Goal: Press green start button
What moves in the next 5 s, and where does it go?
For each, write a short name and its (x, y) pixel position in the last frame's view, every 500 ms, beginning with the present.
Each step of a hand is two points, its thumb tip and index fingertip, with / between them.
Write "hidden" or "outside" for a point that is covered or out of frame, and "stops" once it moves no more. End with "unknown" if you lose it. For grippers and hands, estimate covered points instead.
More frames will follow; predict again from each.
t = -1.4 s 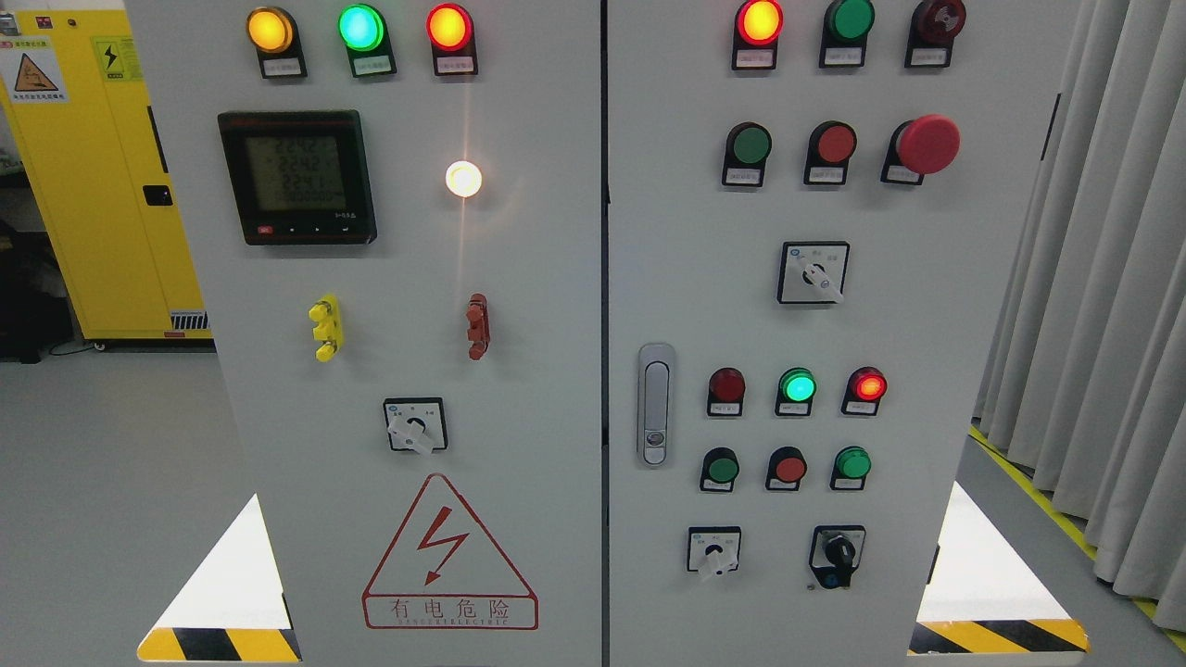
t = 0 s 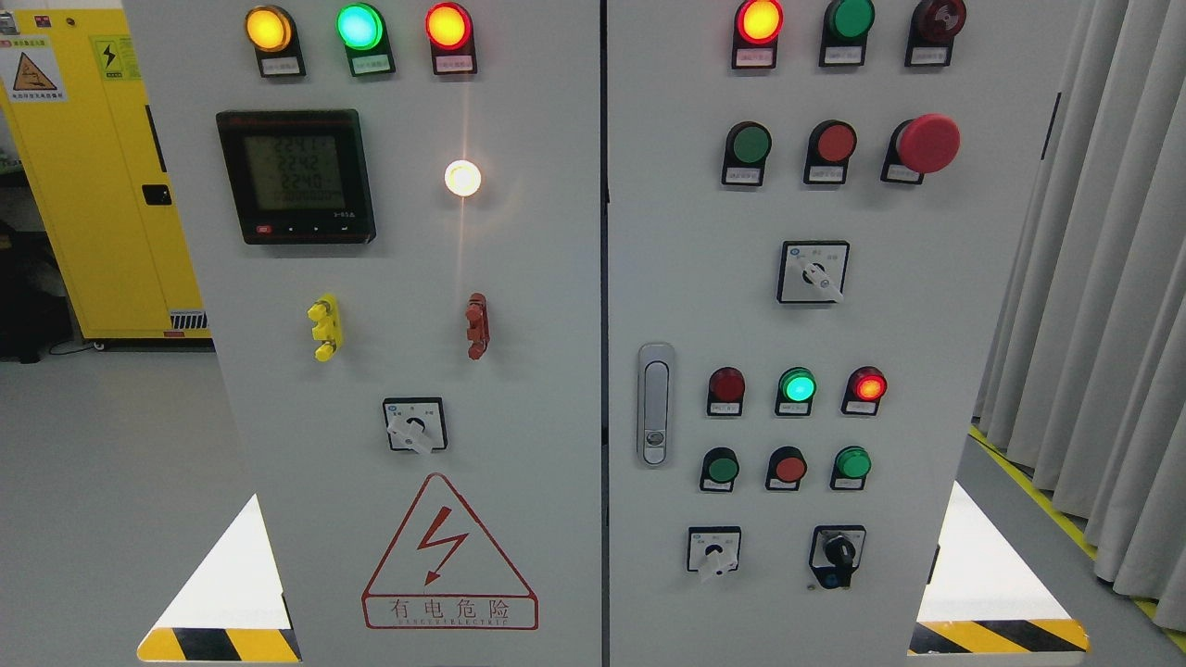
robot hand: outside outside outside outside outside (746, 665)/(737, 574) (746, 629)/(730, 516) (753, 591)/(733, 489) (755, 578)/(735, 482) (752, 572)/(733, 481) (750, 566)/(731, 479)

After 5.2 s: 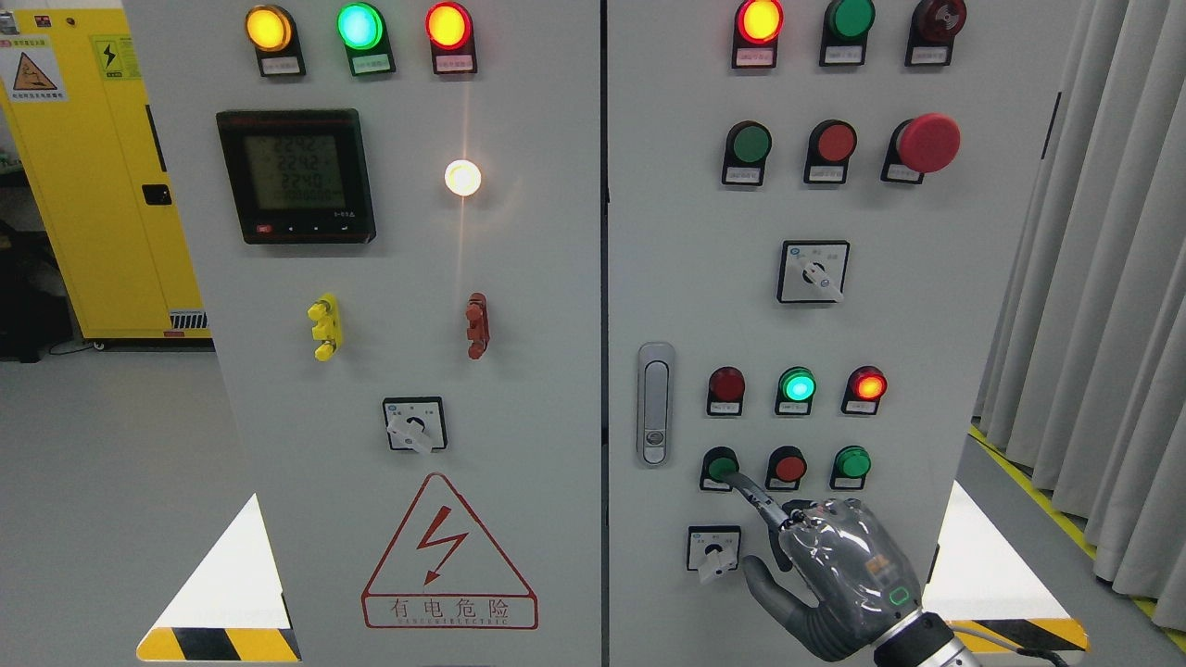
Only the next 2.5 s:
robot hand: (749, 563)/(730, 478) (745, 562)/(722, 477) (748, 563)/(720, 482) (755, 568)/(720, 501) (761, 556)/(728, 535) (767, 543)/(736, 569)

